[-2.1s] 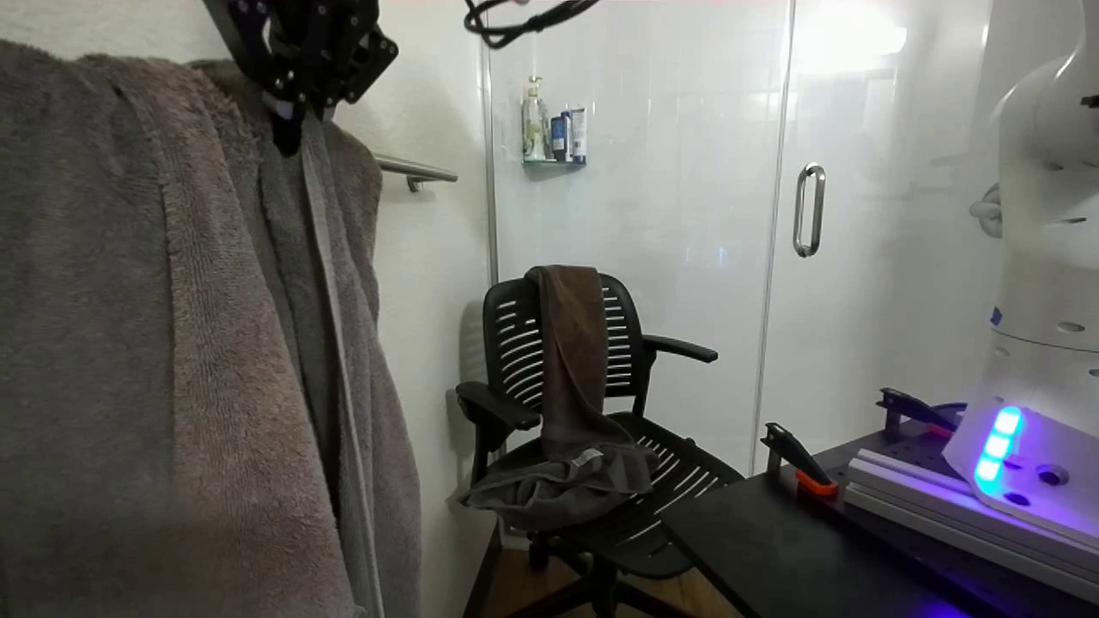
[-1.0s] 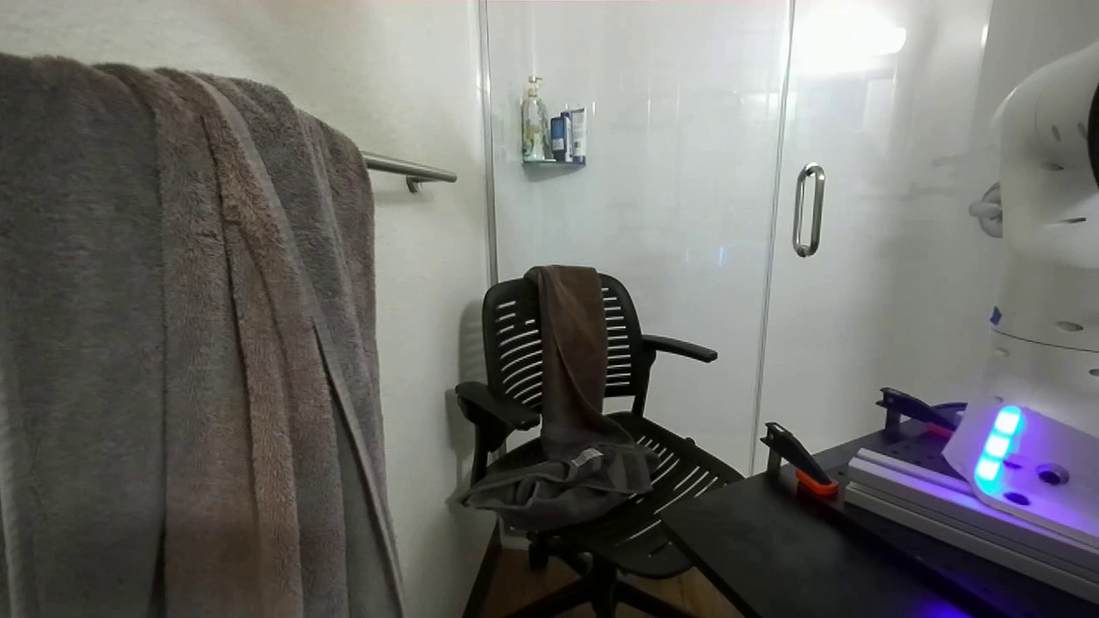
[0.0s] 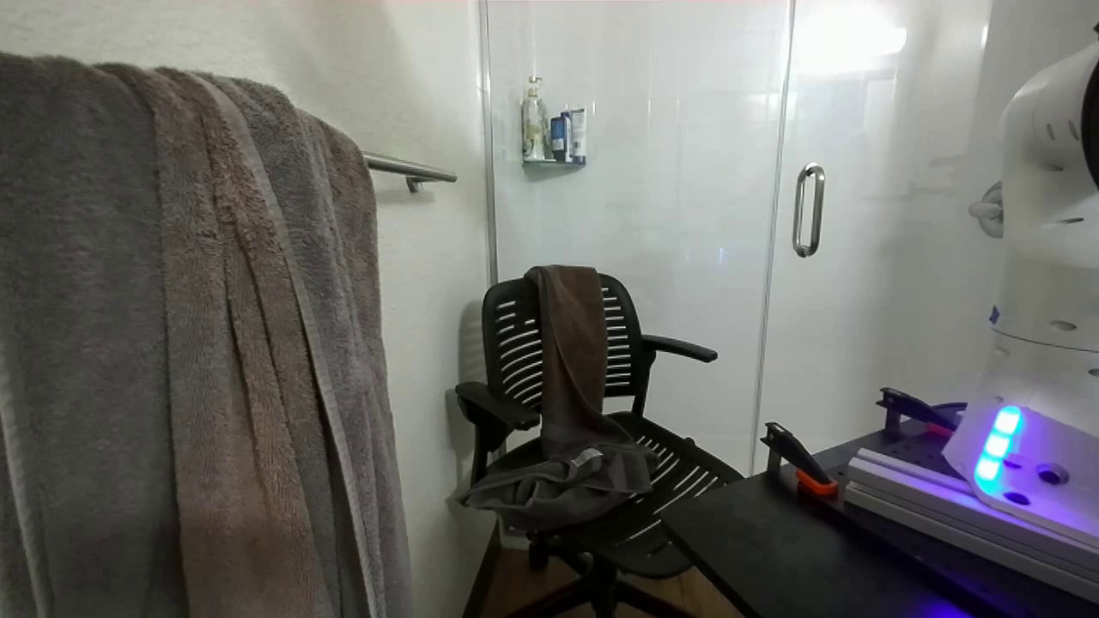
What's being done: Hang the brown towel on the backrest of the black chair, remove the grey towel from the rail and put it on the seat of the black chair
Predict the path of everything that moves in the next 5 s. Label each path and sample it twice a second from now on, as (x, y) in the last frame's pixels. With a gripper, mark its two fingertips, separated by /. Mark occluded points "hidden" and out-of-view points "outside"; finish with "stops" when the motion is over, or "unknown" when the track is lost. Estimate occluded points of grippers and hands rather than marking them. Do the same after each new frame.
grey towel: (189, 347) (189, 347) (189, 347) (189, 347) (189, 347) (189, 347) (189, 347) (189, 347) (192, 345) (238, 313) (290, 277)
gripper: outside (540, 59)/(458, 55) (528, 75)/(444, 67) (436, 167)/(358, 144) (383, 231)/(320, 230) (331, 182)/(261, 202) (306, 160)/(215, 169) (293, 163)/(225, 163) (274, 172)/(251, 172) (311, 85)/(293, 80) outside

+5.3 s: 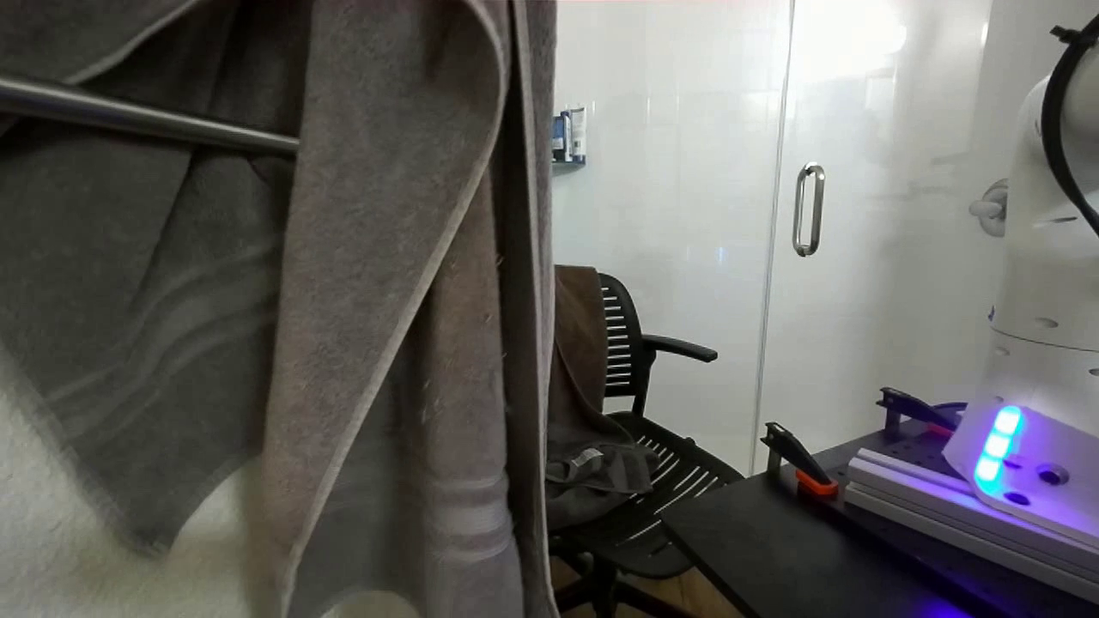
grey towel: (318, 258) (391, 196) (465, 135) (591, 87) (820, 106) (762, 157) (756, 171) (720, 191) (615, 209) (612, 213) (609, 217)
gripper: outside outside outside outside outside outside outside outside outside (705, 16)/(696, 14) (659, 46)/(653, 44)

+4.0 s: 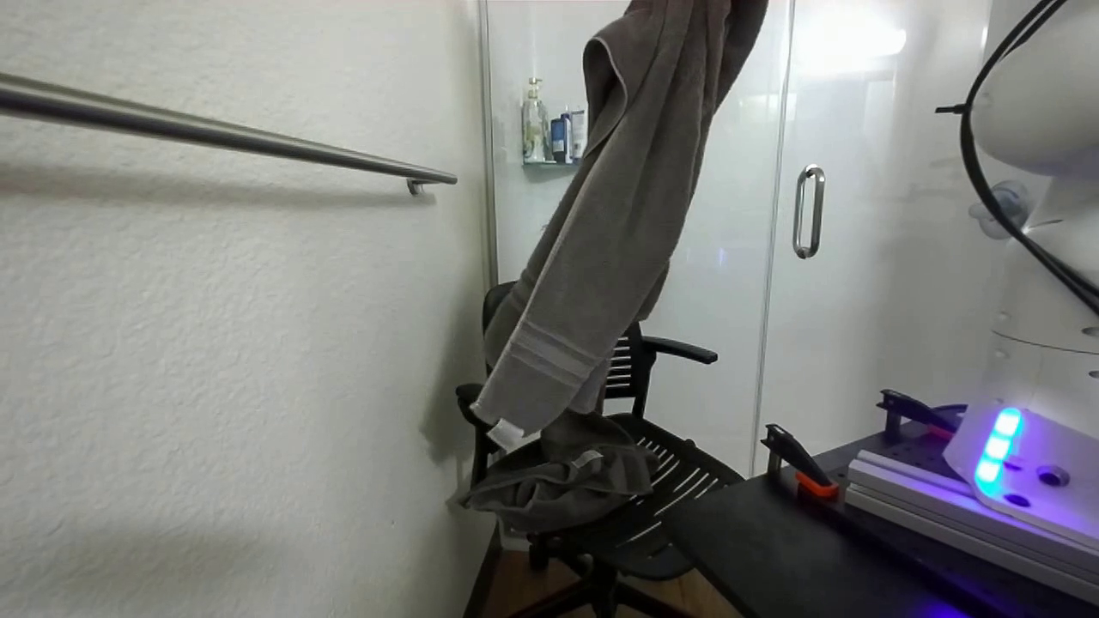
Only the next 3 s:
grey towel: (615, 209) (612, 213) (609, 217) (608, 221) (618, 225) (616, 318) (606, 436)
gripper: outside (705, 16)/(696, 14) (659, 46)/(653, 44) (625, 57)/(618, 54) (632, 70)/(626, 68) (630, 43)/(616, 36) (656, 27)/(628, 15)

